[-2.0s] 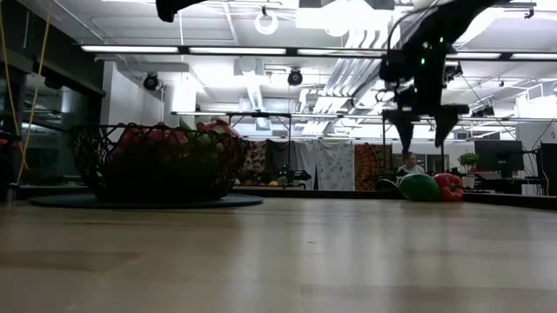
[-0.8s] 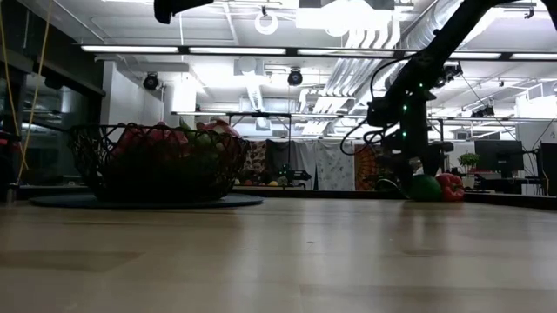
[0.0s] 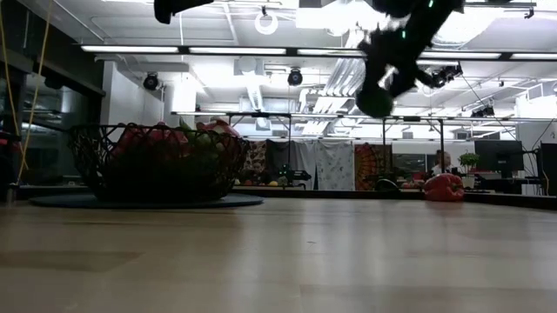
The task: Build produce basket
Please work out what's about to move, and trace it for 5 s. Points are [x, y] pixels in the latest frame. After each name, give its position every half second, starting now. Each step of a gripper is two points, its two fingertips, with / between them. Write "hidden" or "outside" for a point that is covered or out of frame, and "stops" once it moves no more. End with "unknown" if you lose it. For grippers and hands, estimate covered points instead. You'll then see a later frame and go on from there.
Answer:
green avocado: [375, 101] [333, 36] [325, 14] [319, 1] hidden hidden hidden hidden hidden hidden [168, 11]
robot's left gripper: outside outside outside outside outside outside outside outside outside outside [183, 8]/outside
robot's right gripper: [364, 102]/[382, 108] [324, 25]/[337, 45] outside/[323, 7] outside outside outside outside outside outside outside outside

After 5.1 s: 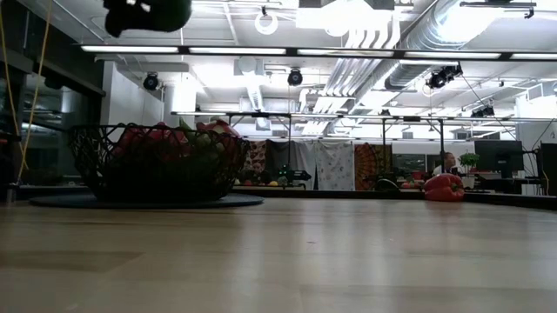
green avocado: [168, 11] [120, 96] [122, 116] [106, 145] stops
red bell pepper: [444, 187] [444, 187] [444, 187] [444, 187] [444, 187] [444, 187] [444, 187] [444, 187] [444, 187] [440, 187] [421, 187]
robot's left gripper: [174, 15]/outside [106, 93]/[121, 89] [100, 110]/[118, 112] [103, 102]/[123, 100] outside outside outside outside outside stops
robot's right gripper: outside outside outside outside outside outside [343, 29]/[361, 49] [433, 144]/[459, 136] [419, 168]/[445, 162] [428, 188]/[451, 177] [422, 192]/[441, 181]

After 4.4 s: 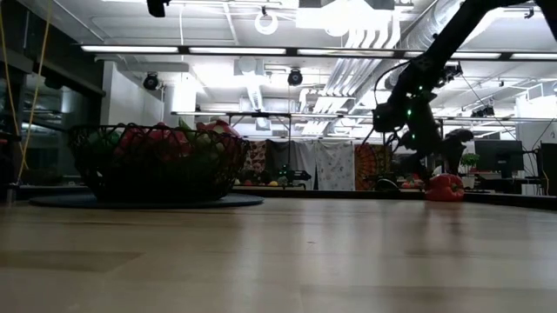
red bell pepper: [444, 187] [425, 187] [406, 188] [398, 187] stops
robot's right gripper: [430, 186]/[453, 175] [424, 192]/[444, 181] [396, 181]/[416, 176] [384, 175]/[407, 171] [381, 136]/[407, 138] [378, 123]/[406, 126] [377, 124]/[414, 127] [373, 146]/[411, 146] [373, 184]/[411, 182] [378, 194]/[417, 189] [373, 194]/[412, 191]

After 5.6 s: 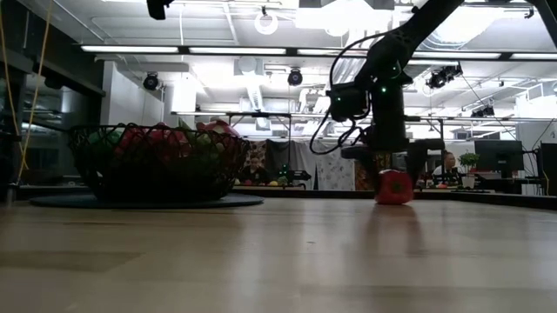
red bell pepper: [394, 187] [380, 135] [334, 58] [308, 4] [315, 1] [313, 1] [314, 0] [314, 0] [315, 0] [254, 0] hidden
robot's left gripper: outside outside outside [244, 1]/outside outside outside outside outside outside outside outside
robot's right gripper: [378, 194]/[408, 191] [376, 146]/[396, 144] [314, 39]/[324, 61] outside/[302, 15] outside/[312, 10] outside/[308, 9] outside/[307, 9] outside/[307, 9] outside/[318, 6] outside/[345, 1] outside/[346, 25]

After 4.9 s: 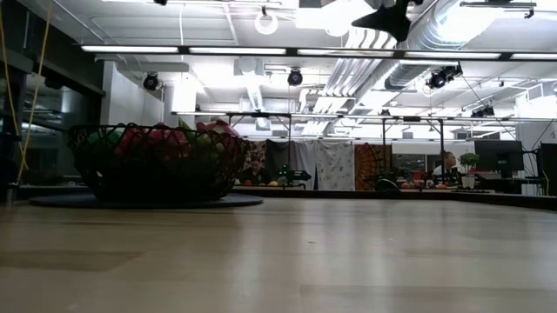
red bell pepper: hidden hidden [162, 49] [146, 104] [136, 138] stops
robot's left gripper: outside outside [165, 35]/[177, 25] [134, 106]/[146, 106] [144, 101]/[162, 98] outside outside outside outside outside [137, 14]/[137, 14]
robot's right gripper: outside/[352, 23] outside/[343, 24] outside/[341, 17] outside/[343, 23] outside/[343, 24] outside/[343, 23] outside/[342, 21] outside/[342, 20] outside/[341, 19] outside/[341, 18] [364, 15]/[364, 21]

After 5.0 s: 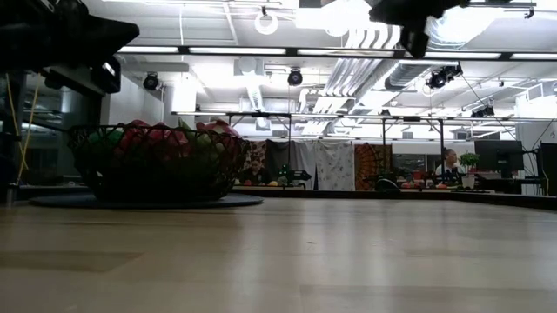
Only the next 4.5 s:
robot's left gripper: [137, 14]/[137, 14] [137, 16]/[137, 15] [138, 51]/[137, 51] [135, 57]/[135, 56] [134, 50]/[133, 50] [130, 44]/[129, 44] stops
robot's right gripper: [364, 15]/[364, 21] [425, 18]/[424, 19] [452, 25]/[452, 25] [434, 76]/[434, 76] stops

